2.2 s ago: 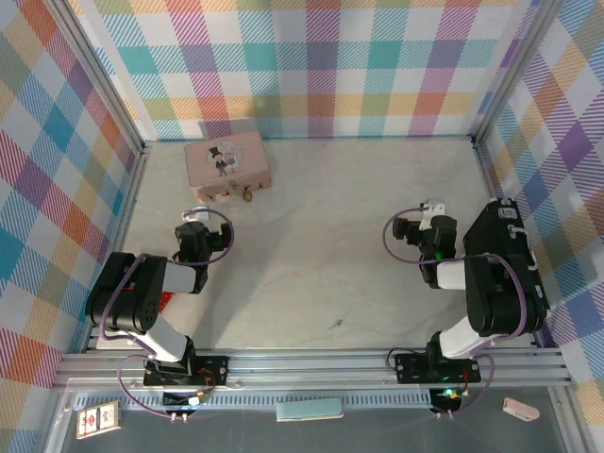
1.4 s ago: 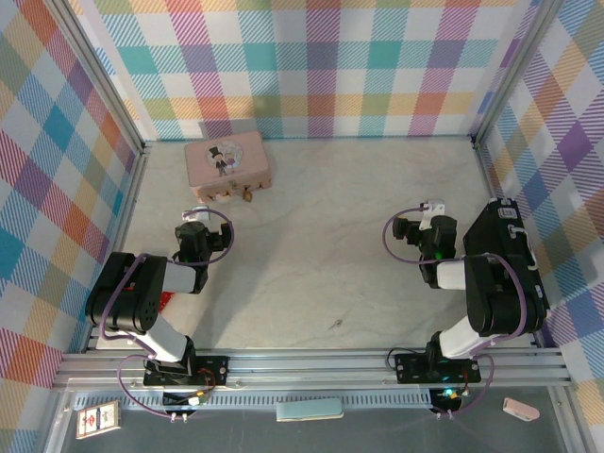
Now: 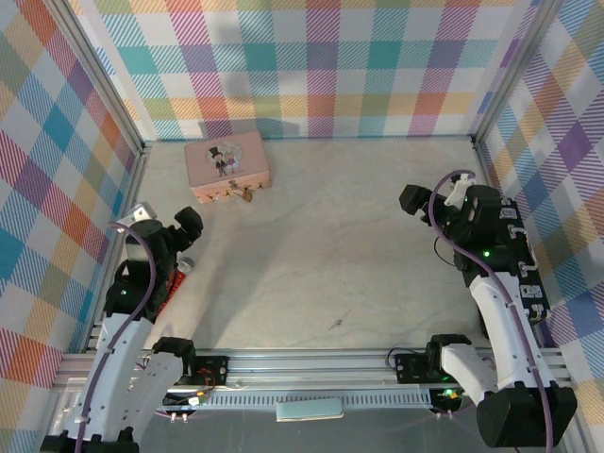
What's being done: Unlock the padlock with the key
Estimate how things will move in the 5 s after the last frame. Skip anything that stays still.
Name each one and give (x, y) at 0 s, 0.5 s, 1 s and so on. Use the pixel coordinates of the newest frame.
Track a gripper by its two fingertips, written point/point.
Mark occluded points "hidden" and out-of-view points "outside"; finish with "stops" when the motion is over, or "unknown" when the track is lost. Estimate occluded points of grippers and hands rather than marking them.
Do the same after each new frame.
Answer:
small metal key: (336, 324) (336, 324) (336, 324) (336, 324) (336, 324) (336, 324) (336, 324) (336, 324) hidden hidden (318, 274)
robot's left gripper: (158, 234)/(188, 213) (220, 256)/(251, 248) (240, 274)/(272, 271) (237, 284)/(268, 280) (233, 285)/(265, 279) (231, 284)/(263, 277) (229, 283)/(261, 276) (228, 284)/(260, 278) (228, 285)/(260, 278) (232, 281)/(264, 274) (251, 259)/(277, 251)
robot's right gripper: (406, 189)/(434, 200) (368, 231)/(398, 240) (346, 271)/(379, 278) (337, 302)/(364, 306) (334, 318)/(349, 319) (336, 322)/(347, 322) (337, 324)/(346, 323) (339, 324)/(343, 323) (339, 322)/(339, 322) (337, 309)/(337, 309) (321, 279)/(321, 279)

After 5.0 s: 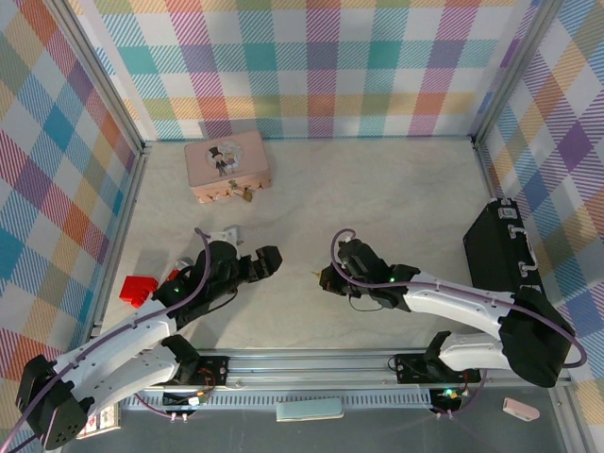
small metal key: (318, 274) (309, 261) (300, 249) (297, 247) (296, 248) (294, 249) (292, 248) (289, 244) (287, 235) (285, 226) (284, 220)
robot's left gripper: (251, 259)/(277, 252) (275, 241)/(292, 235) (283, 242)/(296, 238) (287, 242)/(295, 239) (288, 242)/(295, 240) (290, 240)/(295, 239) (291, 238)/(292, 238) (283, 234)/(283, 234) (279, 221)/(279, 221) (282, 214)/(282, 214) (283, 215)/(283, 214)
robot's right gripper: (321, 280)/(321, 280) (308, 255)/(308, 255) (299, 251)/(300, 251) (297, 251)/(297, 251) (296, 252)/(296, 252) (294, 253)/(294, 253) (293, 253)/(293, 253) (300, 240)/(306, 245) (297, 219)/(301, 226) (286, 219)/(289, 225) (285, 222)/(286, 225)

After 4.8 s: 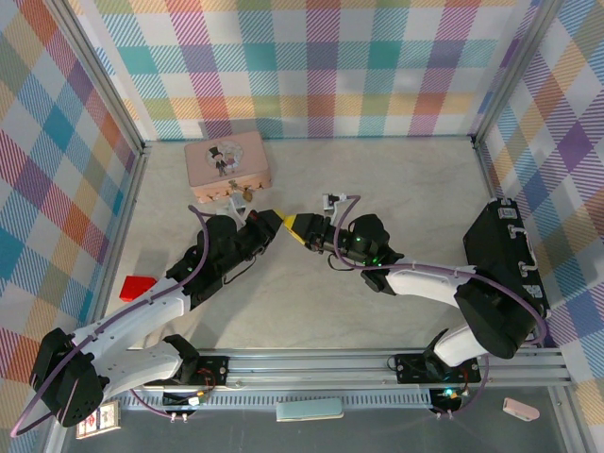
small metal key: (284, 220) (284, 220) (286, 219) (286, 219) (287, 221) (295, 225) (290, 224) (287, 227) (287, 227) (288, 226) (286, 220)
robot's left gripper: (283, 215)/(283, 214) (283, 214)/(283, 214) (283, 213)/(283, 213) (284, 214)/(284, 214) (283, 214)/(283, 214) (259, 217)/(268, 207) (275, 225)/(283, 218) (282, 222)/(286, 219) (285, 222)/(286, 221) (286, 220)/(287, 220) (287, 213)/(287, 213)
robot's right gripper: (285, 221)/(287, 225) (286, 222)/(287, 224) (289, 218)/(290, 221) (289, 220)/(290, 221) (289, 221)/(290, 221) (298, 225)/(298, 225) (294, 224)/(294, 224) (291, 227)/(291, 227) (290, 229)/(290, 229) (290, 228)/(292, 227) (287, 220)/(289, 220)

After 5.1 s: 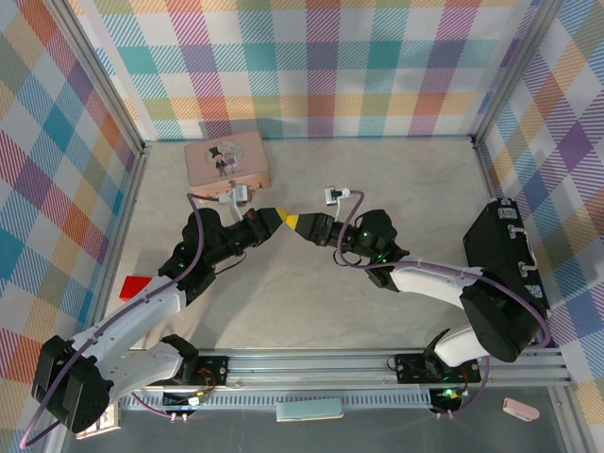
small metal key: (286, 219) (287, 221) (287, 223) (287, 224) (287, 224) (288, 225) (327, 231) (344, 246) (348, 256) stops
robot's left gripper: (287, 213)/(287, 213) (285, 215)/(286, 215) (283, 215)/(284, 215) (283, 215)/(284, 215) (283, 215)/(284, 215) (278, 219)/(282, 216) (222, 213)/(251, 202) (227, 204)/(249, 191) (230, 203)/(242, 190) (239, 193)/(247, 184) (243, 193)/(246, 189)
robot's right gripper: (287, 219)/(289, 220) (288, 221)/(289, 221) (288, 224)/(289, 224) (288, 226)/(289, 226) (287, 226)/(288, 226) (289, 228)/(289, 228) (335, 231)/(336, 231) (348, 251)/(349, 251) (352, 260)/(352, 260) stops

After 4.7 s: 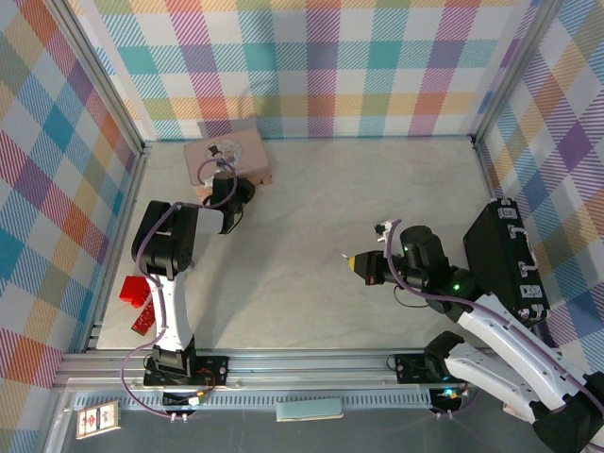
small metal key: (348, 258) (345, 259) (343, 260) (342, 258) (341, 257) (340, 256) (339, 255) (337, 258) (333, 263) (327, 270) (321, 273)
pink tin case with cartoon couple: (227, 164) (227, 164) (239, 176) (258, 192) (278, 207) (297, 222) (297, 222) (297, 222) (297, 220) (297, 218) (293, 213)
robot's left gripper: (242, 191)/(248, 185) (243, 193)/(246, 191) (261, 208)/(263, 206) (300, 234)/(303, 234) (302, 261)/(305, 262) (290, 266)/(302, 267) (294, 261)/(304, 262) (300, 262)/(304, 262) (303, 262)/(305, 261) (307, 258)/(309, 257) (305, 250)/(307, 249)
robot's right gripper: (351, 261)/(351, 261) (349, 262)/(350, 262) (346, 262)/(347, 262) (348, 260)/(348, 260) (346, 260)/(347, 260) (344, 258)/(344, 258) (343, 258)/(343, 258) (339, 258)/(340, 258) (336, 269)/(336, 269) (329, 274)/(330, 274) (323, 274)/(323, 274)

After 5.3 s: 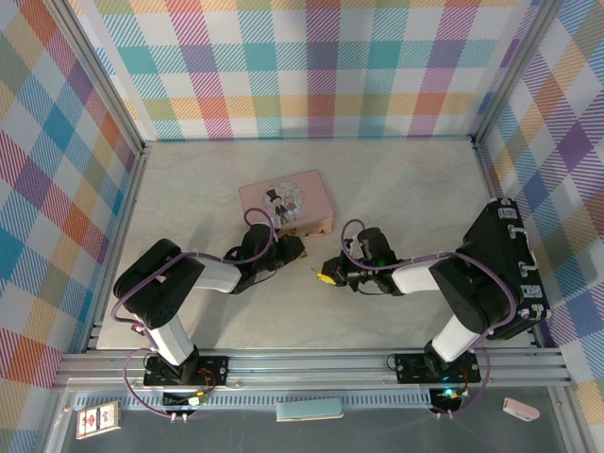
small metal key: (316, 272) (309, 264) (307, 259) (306, 257) (305, 254) stops
pink tin case with cartoon couple: (287, 209) (282, 206) (280, 204) stops
robot's right gripper: (319, 273)/(319, 273) (312, 266)/(312, 266) (310, 260)/(310, 260) (309, 259)/(309, 259) (307, 255)/(307, 255) stops

